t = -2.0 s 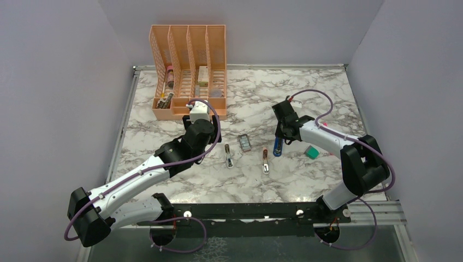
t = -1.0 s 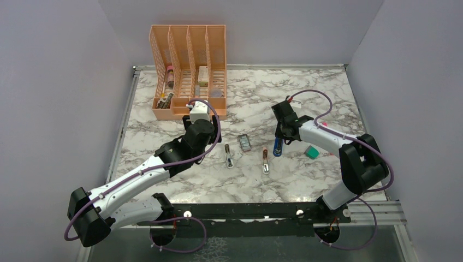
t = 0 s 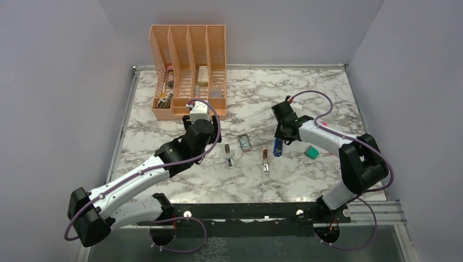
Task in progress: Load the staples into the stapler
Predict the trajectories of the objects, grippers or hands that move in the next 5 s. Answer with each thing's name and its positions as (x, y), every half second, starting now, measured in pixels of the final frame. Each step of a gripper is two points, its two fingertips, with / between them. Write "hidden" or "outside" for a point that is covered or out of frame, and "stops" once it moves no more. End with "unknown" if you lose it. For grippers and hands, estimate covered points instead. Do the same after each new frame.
robot's right gripper: (280, 135)/(284, 136) (279, 129)/(284, 130) (255, 128)/(262, 127) (240, 139)/(245, 137) (241, 142)/(246, 140) (241, 142)/(245, 140) (242, 141)/(244, 140) (241, 137)/(244, 136) (244, 157)/(246, 155) (245, 167)/(248, 165) (244, 167)/(248, 164)

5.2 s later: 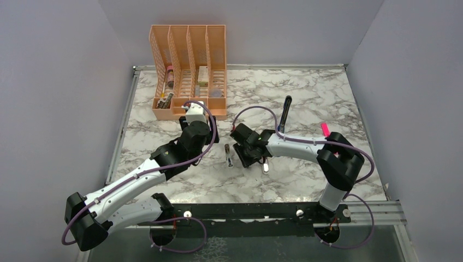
robot's right gripper: (244, 165)/(249, 162) (244, 166)/(251, 163) (245, 166)/(250, 164) (248, 167)/(253, 166) (247, 167)/(253, 164) (247, 165)/(252, 163) (248, 167)/(251, 165) (250, 164)/(252, 163) (260, 156)/(263, 156) (264, 162)/(267, 162) (264, 163)/(267, 163)

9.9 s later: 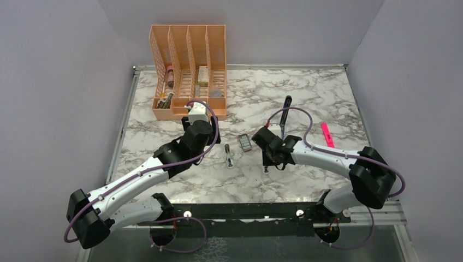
robot's right gripper: (266, 161)/(269, 161) (266, 163)/(269, 163) (266, 164)/(269, 163) (267, 165)/(269, 165) (265, 161)/(268, 161) (266, 162)/(269, 162) (266, 162)/(269, 162) (267, 165)/(269, 165) (262, 153)/(265, 153) (242, 139)/(247, 138) (243, 143)/(249, 141)

